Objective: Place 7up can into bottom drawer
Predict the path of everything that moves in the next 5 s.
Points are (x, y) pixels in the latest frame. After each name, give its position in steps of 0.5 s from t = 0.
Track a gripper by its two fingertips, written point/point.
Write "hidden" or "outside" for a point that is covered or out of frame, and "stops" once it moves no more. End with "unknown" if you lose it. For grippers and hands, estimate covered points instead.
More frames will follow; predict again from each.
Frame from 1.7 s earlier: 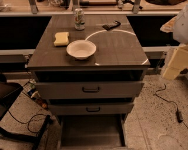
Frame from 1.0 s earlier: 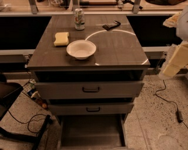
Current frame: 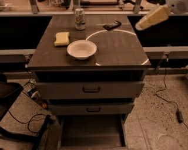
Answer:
robot gripper with beige fingers: (137, 28)/(149, 12) (126, 23)/(138, 9) (115, 18)/(127, 5) (104, 15)/(115, 4) (94, 16)/(105, 7) (85, 18)/(96, 10) (79, 19)/(89, 11) (75, 20)/(84, 12) (73, 21)/(82, 13) (71, 21)/(80, 13) (68, 19)/(76, 13)

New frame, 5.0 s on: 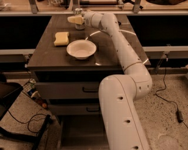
7up can: (79, 19) (78, 19) (77, 20) (77, 19) (77, 16) (83, 10) (91, 4) (104, 1) (117, 7) (130, 19) (145, 37)
robot gripper with beige fingers: (68, 19)/(76, 13) (69, 19)/(76, 14) (70, 18)/(75, 14) (71, 17)/(75, 13) (72, 15)/(76, 11) (76, 7)/(80, 4) (85, 2)/(89, 0) (98, 0)/(102, 0) (111, 5)/(116, 2) (124, 17)/(130, 10) (139, 36)/(144, 28)

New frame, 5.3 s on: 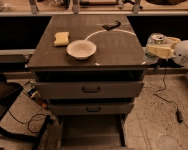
7up can: (154, 48) (155, 52) (163, 70) (170, 90) (171, 102) (168, 109) (158, 116) (149, 128) (140, 136) (137, 134) (126, 128)
robot gripper with beige fingers: (148, 48)/(153, 39) (149, 53)/(155, 43) (157, 72)/(162, 60) (166, 93)/(169, 79) (167, 105)/(170, 91) (164, 113)/(166, 98) (154, 120)/(157, 105) (146, 132)/(149, 117) (138, 141)/(139, 126) (134, 139)/(136, 125) (124, 133)/(126, 119)

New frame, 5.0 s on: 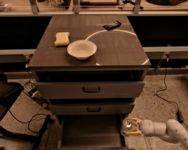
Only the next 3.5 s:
7up can: (126, 128) (115, 127) (109, 128) (106, 129) (100, 131) (94, 133) (91, 132) (90, 133)
robot gripper with beige fingers: (124, 133)/(126, 119) (112, 132)/(114, 119) (106, 133)/(108, 121) (103, 135)/(104, 122) (97, 137)/(98, 125) (91, 138)/(92, 127) (88, 138)/(90, 126) (88, 139)/(89, 127)

